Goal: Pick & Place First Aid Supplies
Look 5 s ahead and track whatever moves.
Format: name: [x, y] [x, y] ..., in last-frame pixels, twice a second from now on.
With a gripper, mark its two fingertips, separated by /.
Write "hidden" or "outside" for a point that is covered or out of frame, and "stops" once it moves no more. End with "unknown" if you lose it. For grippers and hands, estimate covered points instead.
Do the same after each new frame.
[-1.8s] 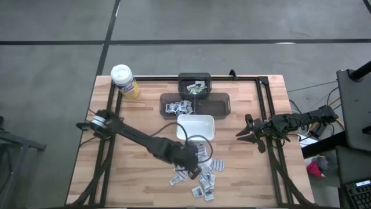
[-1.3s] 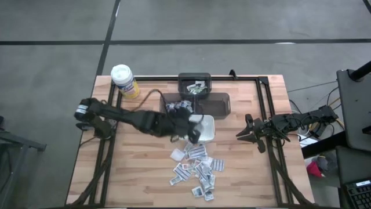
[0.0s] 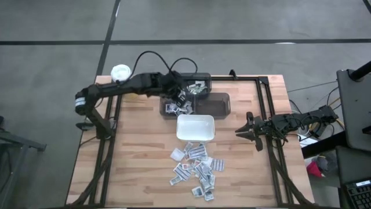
small wipe packet: [182, 105] [176, 105] [173, 106] [170, 108] [168, 109] stops
robot's left gripper: [179, 91]/[179, 91] [176, 91]/[176, 91] [175, 94]/[175, 94] [175, 99]/[175, 99] [175, 105]/[175, 105] [174, 104]/[175, 106] [175, 100]/[180, 104] [188, 140]/[192, 146] [191, 161]/[195, 167] [193, 172]/[196, 178] [187, 184]/[190, 190]

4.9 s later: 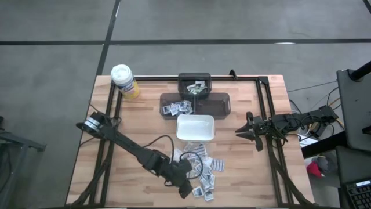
robot's left gripper: [189, 183]/[193, 189] [175, 173]/[179, 179] [167, 168]/[172, 174] [157, 157]/[161, 162] [153, 151]/[157, 156] [153, 151]/[156, 157] [148, 147]/[151, 152] stops
robot's right gripper: [236, 135]/[235, 132] [238, 131]/[237, 129] [245, 135]/[243, 134] [232, 158]/[230, 155] [219, 182]/[218, 179] [209, 191]/[207, 188] [200, 193]/[199, 189] [199, 191]/[197, 186] [199, 191]/[197, 185] [198, 188]/[196, 182] [197, 184]/[197, 181]

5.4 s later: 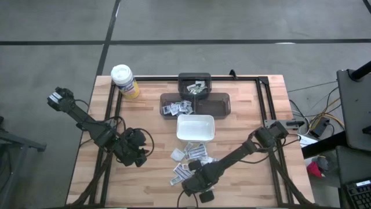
small wipe packet: hidden hidden hidden [174, 148] [172, 147] [171, 146] [170, 145] [170, 144] [170, 143] [169, 134] [173, 119]
robot's left gripper: [146, 145]/[149, 151] [146, 145]/[150, 151] [155, 146]/[158, 152] [164, 145]/[166, 151] [164, 144]/[167, 149] [166, 143]/[168, 148] [169, 143]/[171, 147] [171, 142]/[173, 145] [172, 143]/[172, 143] [169, 133]/[169, 133] [174, 108]/[174, 108]
robot's right gripper: [197, 181]/[197, 181] [193, 176]/[193, 176] [182, 156]/[183, 156] [178, 145]/[178, 145] [176, 145]/[176, 145] [174, 143]/[174, 143] [173, 142]/[173, 142] [173, 143]/[173, 143] [174, 145]/[174, 145] [197, 154]/[198, 150] [210, 153]/[210, 151]

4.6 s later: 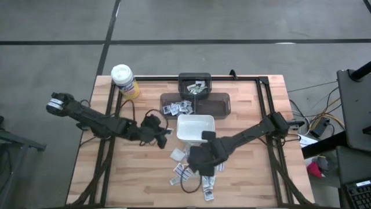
small wipe packet: [169, 132] [174, 115] [176, 108] [176, 107] [175, 106] [175, 106] [175, 106] [175, 105] stops
robot's left gripper: [169, 129]/[169, 129] [175, 104]/[175, 104] [182, 100]/[182, 100] [179, 100]/[179, 100] [177, 100]/[177, 100] [177, 101]/[177, 101] [177, 101]/[177, 101] [177, 101]/[177, 101] [173, 98]/[178, 102] [174, 96]/[179, 100] [181, 119]/[185, 124]
robot's right gripper: [203, 154]/[203, 150] [212, 149]/[212, 147] [223, 139]/[223, 138] [232, 134]/[232, 133] [236, 133]/[235, 132] [242, 129]/[242, 128] [243, 128]/[243, 127] stops

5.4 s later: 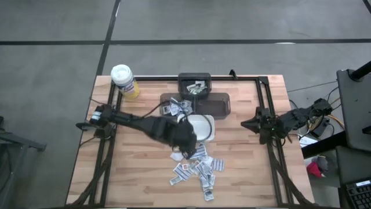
robot's left gripper: [183, 136]/[188, 142] [191, 154]/[197, 159] [198, 161]/[204, 163] [190, 167]/[196, 170] [182, 167]/[188, 170] [170, 160]/[176, 164] [155, 151]/[161, 154] [145, 141]/[150, 145] [149, 135]/[151, 141] [149, 133]/[150, 139] [147, 136]/[147, 142]
robot's right gripper: [241, 124]/[241, 124] [240, 122]/[240, 121] [241, 120]/[241, 119] [240, 122]/[240, 121] [240, 122]/[240, 121] [240, 125]/[240, 124] [229, 141]/[229, 140] [219, 158]/[219, 157] [216, 176]/[215, 175] [217, 181]/[217, 180] [215, 185]/[216, 180]

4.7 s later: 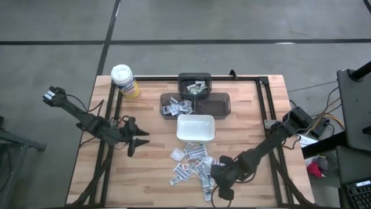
small wipe packet: [206, 170] [206, 170] [206, 170] [206, 170] [206, 170] [210, 174] [213, 175] [206, 171] [188, 160] [169, 149] [163, 128]
robot's right gripper: [218, 183]/[218, 181] [212, 183]/[214, 178] [212, 181]/[214, 175] [213, 180]/[215, 177] [216, 178]/[216, 178] [228, 180]/[228, 180] [229, 183]/[229, 183] [226, 186]/[226, 186] [200, 182]/[200, 182] [174, 153]/[174, 153] [170, 113]/[170, 113]

